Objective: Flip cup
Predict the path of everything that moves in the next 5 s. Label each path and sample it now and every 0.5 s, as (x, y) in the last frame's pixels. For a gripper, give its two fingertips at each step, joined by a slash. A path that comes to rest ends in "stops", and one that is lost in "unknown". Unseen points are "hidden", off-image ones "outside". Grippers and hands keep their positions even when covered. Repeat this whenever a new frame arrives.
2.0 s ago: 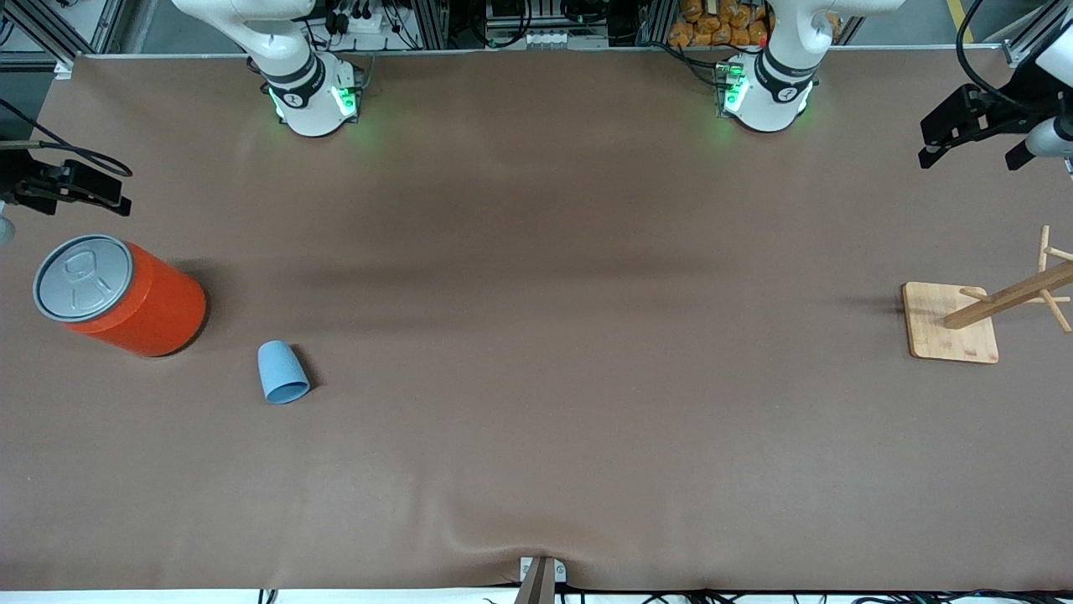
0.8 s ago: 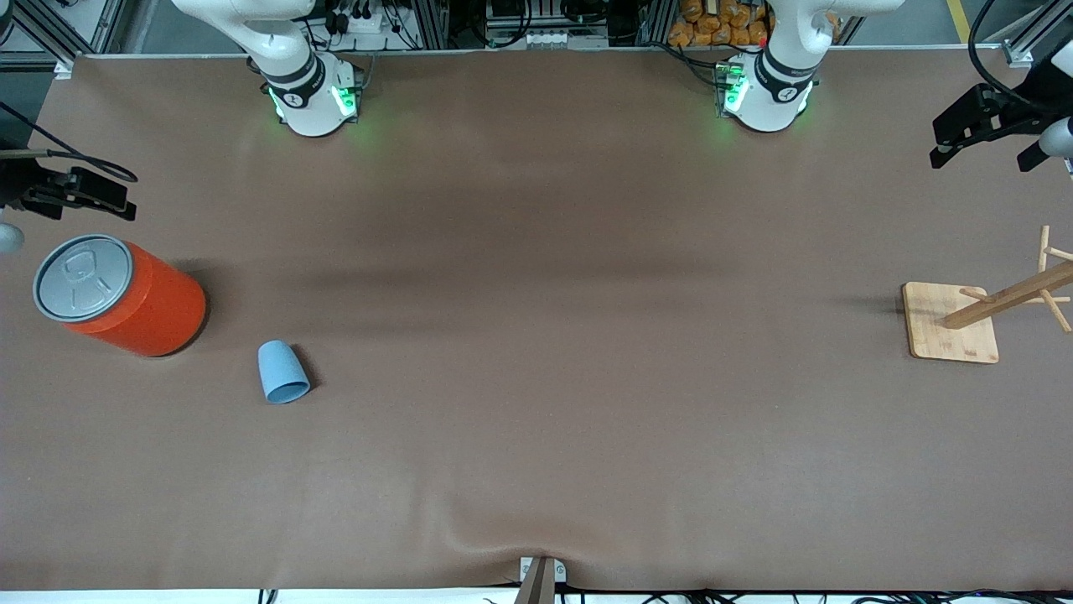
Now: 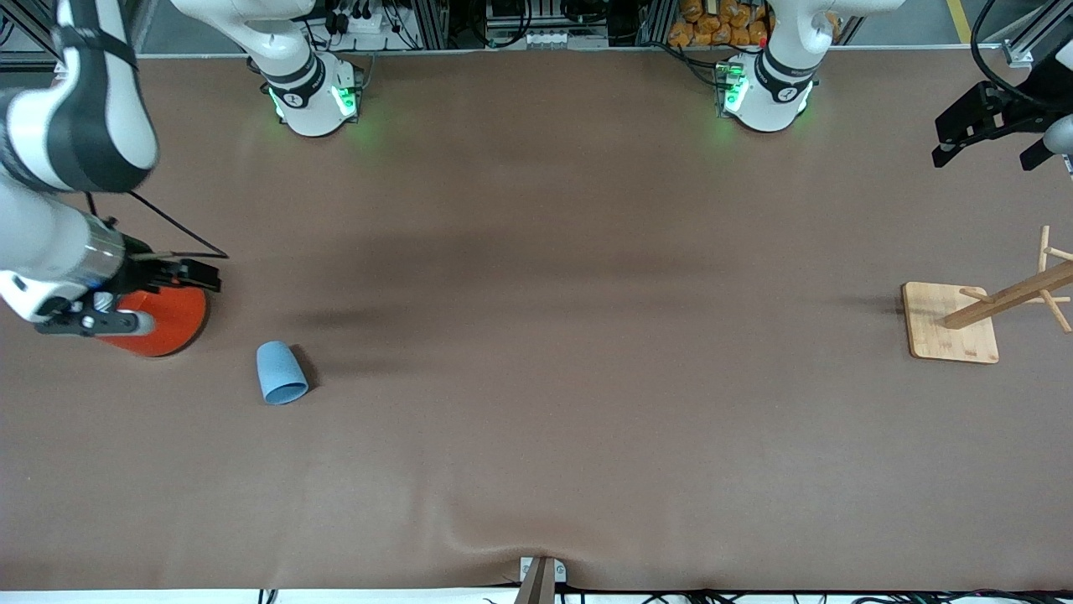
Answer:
light blue cup: (283, 372) (283, 372) (283, 372) (283, 372) (289, 376) (302, 377) (389, 347) (475, 318) (504, 308) (522, 301) (540, 295)
robot's right gripper: (161, 288)/(217, 287) (215, 340)/(263, 339) (234, 378)/(281, 368) (256, 387)/(301, 376) (256, 387)/(298, 377) (278, 395)/(315, 378) (354, 391)/(383, 360) (480, 342)/(493, 306) (548, 302)/(548, 269) (552, 312)/(554, 273) (516, 310)/(536, 269)

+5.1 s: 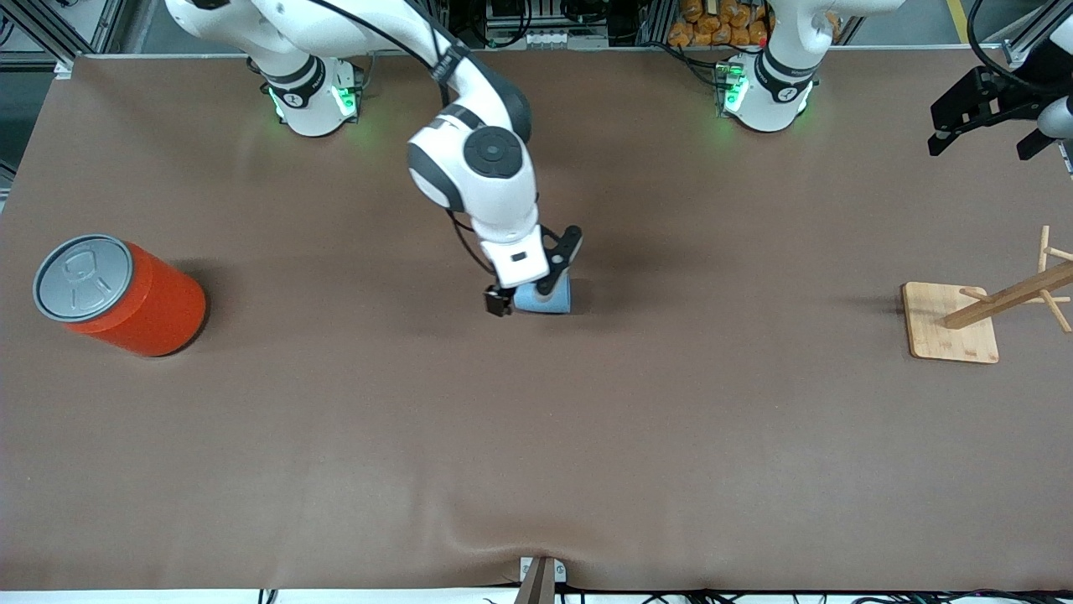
light blue cup: (543, 294) (543, 294) (543, 294) (543, 294) (543, 294) (543, 294) (543, 294) (543, 294) (538, 296) (555, 308) (631, 336)
robot's left gripper: (934, 150)/(1016, 153) (931, 150)/(1013, 153) (889, 162)/(964, 169) (717, 270)/(764, 281) (605, 311)/(641, 316) (570, 315)/(595, 319) (561, 303)/(585, 305) (549, 294)/(572, 293) (542, 293)/(546, 293) (541, 309)/(542, 309) (621, 343)/(623, 342)
robot's right gripper: (503, 311)/(527, 271) (340, 327)/(391, 293) (153, 292)/(218, 273) (94, 254)/(160, 247) (97, 233)/(161, 234) (66, 221)/(129, 226) (77, 210)/(143, 213) (63, 207)/(130, 209) stops

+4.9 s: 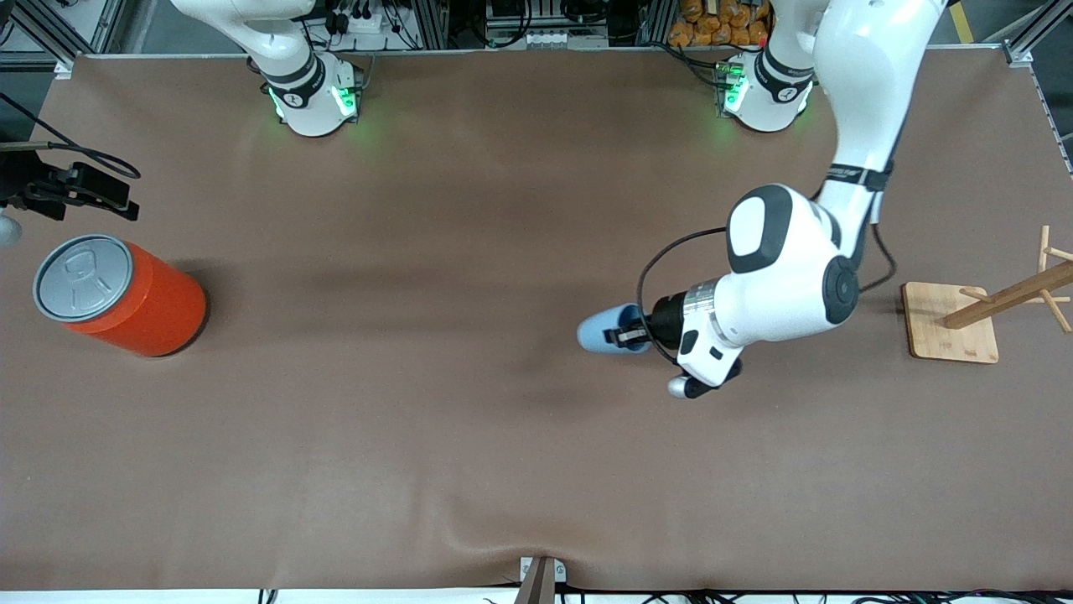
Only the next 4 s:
light blue cup: (612, 331) (729, 362) (765, 359) (790, 357) stops
robot's left gripper: (607, 338)/(609, 337) (723, 367)/(726, 366) (757, 360)/(759, 359) (773, 361)/(777, 360) (774, 377)/(814, 365) (806, 314)/(871, 297) (853, 264)/(927, 261) (859, 192)/(931, 192) (901, 187)/(974, 188)

